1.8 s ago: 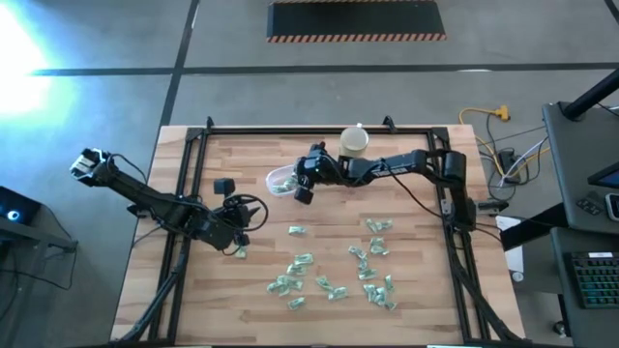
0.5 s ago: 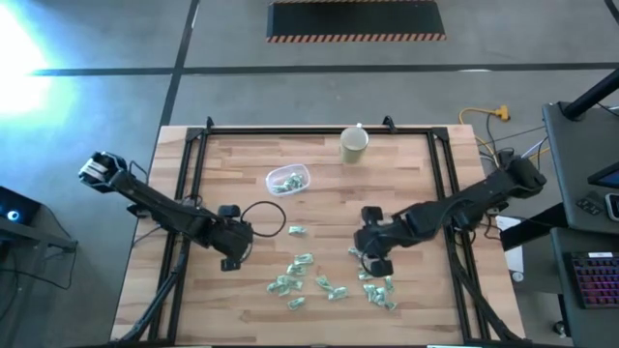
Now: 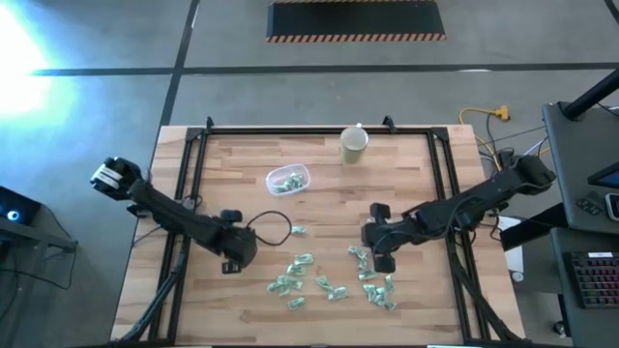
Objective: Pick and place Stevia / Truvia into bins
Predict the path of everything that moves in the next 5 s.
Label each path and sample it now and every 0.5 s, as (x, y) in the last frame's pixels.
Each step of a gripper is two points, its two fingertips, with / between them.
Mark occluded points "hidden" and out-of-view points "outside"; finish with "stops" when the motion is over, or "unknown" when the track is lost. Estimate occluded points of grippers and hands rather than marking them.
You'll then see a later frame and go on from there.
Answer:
robot's left gripper: (242, 242)/(242, 247) (241, 242)/(241, 247) (240, 246)/(240, 246) (249, 237)/(249, 238) (252, 235)/(252, 235) (247, 226)/(247, 236) (244, 229)/(245, 241) (245, 234)/(246, 240) (245, 236)/(245, 236) (253, 227)/(253, 227) (273, 197)/(273, 197)

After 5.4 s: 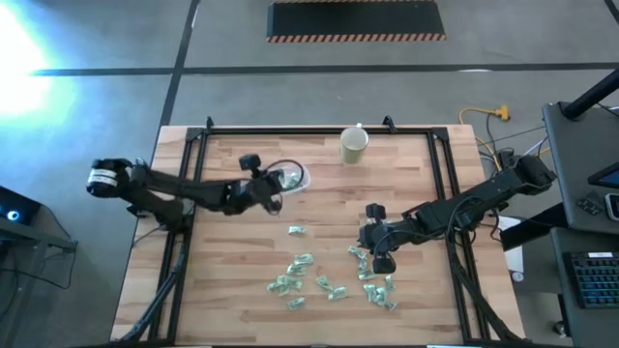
robot's left gripper: (278, 171)/(278, 171) (279, 170)/(279, 171) (278, 167)/(280, 171) (279, 168)/(283, 175) (277, 179)/(281, 187) (272, 205)/(273, 215) (270, 209)/(271, 220) stops
robot's right gripper: (359, 245)/(359, 242) (359, 246)/(359, 242) (359, 246)/(358, 242) (361, 245)/(361, 242) (370, 225)/(372, 220) (371, 222)/(375, 215) (373, 224)/(377, 217) (371, 226)/(375, 219) (370, 225)/(373, 219) (365, 230)/(368, 223) (367, 232)/(371, 223)

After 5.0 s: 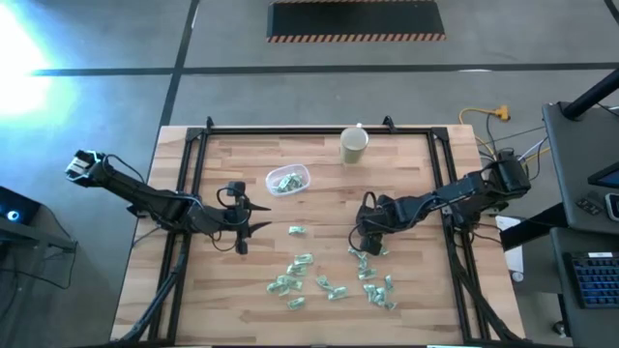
green sweetener packet: hidden hidden hidden (330, 223) (312, 198) (297, 179) (287, 183) stops
robot's left gripper: (270, 210)/(271, 220) (270, 210)/(271, 220) (270, 210)/(271, 220) (270, 210)/(271, 220) (270, 210)/(270, 220) (270, 210)/(271, 220) (270, 210)/(270, 220) (270, 210)/(270, 220) (270, 210)/(270, 220) (270, 210)/(270, 220) (273, 230)/(271, 240)
robot's right gripper: (367, 232)/(371, 223) (369, 229)/(369, 228) (353, 234)/(353, 234) (330, 230)/(330, 230) (312, 193)/(312, 192) (294, 180)/(294, 180) (289, 176)/(289, 176) (293, 177)/(295, 172) (295, 215)/(293, 208) (299, 231)/(296, 225) (318, 246)/(315, 242)

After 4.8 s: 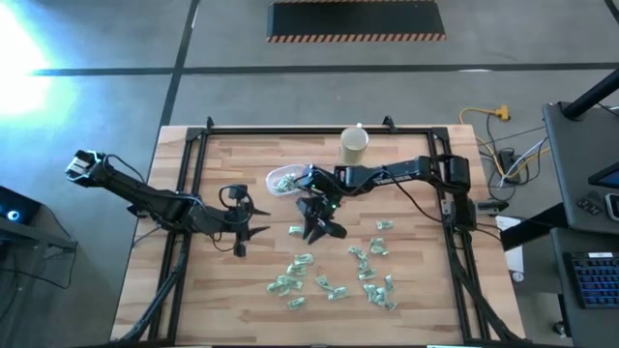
green sweetener packet: (297, 230) (297, 230) (297, 230) hidden hidden hidden hidden (292, 181) stops
robot's left gripper: (270, 216)/(270, 226) (283, 238)/(281, 247) (298, 231)/(297, 240) (300, 227)/(299, 236) (298, 231)/(298, 233) (300, 211)/(300, 211) (288, 177)/(288, 177) (282, 173)/(282, 174) (280, 171)/(283, 178) (285, 185)/(288, 192) (285, 193)/(287, 201)
robot's right gripper: (310, 244)/(306, 240) (332, 244)/(331, 238) (366, 233)/(366, 228) (373, 230)/(373, 226) (372, 231)/(372, 227) (371, 231)/(372, 227) (371, 231)/(371, 227) (371, 231)/(371, 227) (375, 232)/(375, 228) (385, 233)/(386, 226) (382, 231)/(384, 223)

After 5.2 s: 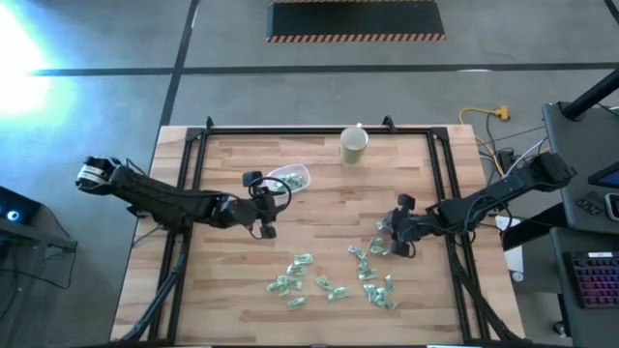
green sweetener packet: (385, 225) (385, 225) (385, 225) (385, 225) (385, 223) (376, 220) (356, 214) (321, 192) (311, 189) (301, 185) (291, 182)
robot's left gripper: (285, 193)/(287, 201) (285, 193)/(287, 201) (285, 193)/(287, 201) (284, 193)/(287, 202) (284, 194)/(286, 202) (284, 194)/(286, 202) (284, 194)/(286, 202) (265, 203)/(267, 211) (255, 209)/(256, 218) stops
robot's right gripper: (383, 229)/(384, 222) (384, 228)/(385, 221) (383, 228)/(385, 221) (383, 226)/(385, 220) (384, 225)/(385, 221) (382, 223)/(382, 223) (357, 213)/(357, 213) (323, 192)/(323, 192) (294, 175)/(294, 175) (293, 175)/(293, 174) (298, 180)/(300, 172)

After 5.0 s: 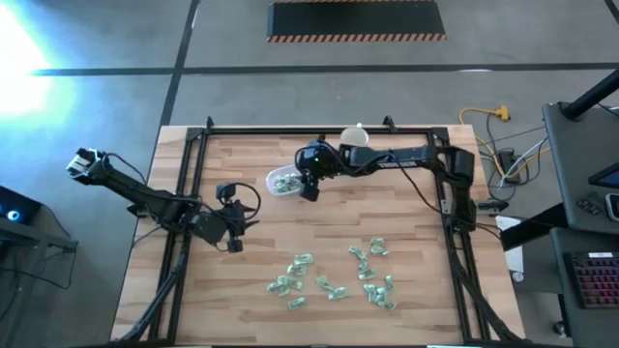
robot's left gripper: (257, 212)/(258, 220) (266, 225)/(267, 233) (278, 248)/(277, 256) (280, 275)/(278, 283) (279, 286)/(277, 294) (280, 281)/(278, 289) (277, 281)/(275, 289) (274, 283)/(273, 285) (281, 265)/(281, 266) (283, 197)/(283, 197) (282, 175)/(282, 176)
robot's right gripper: (298, 180)/(300, 172) (327, 212)/(326, 204) (358, 230)/(358, 223) (370, 226)/(370, 221) stops

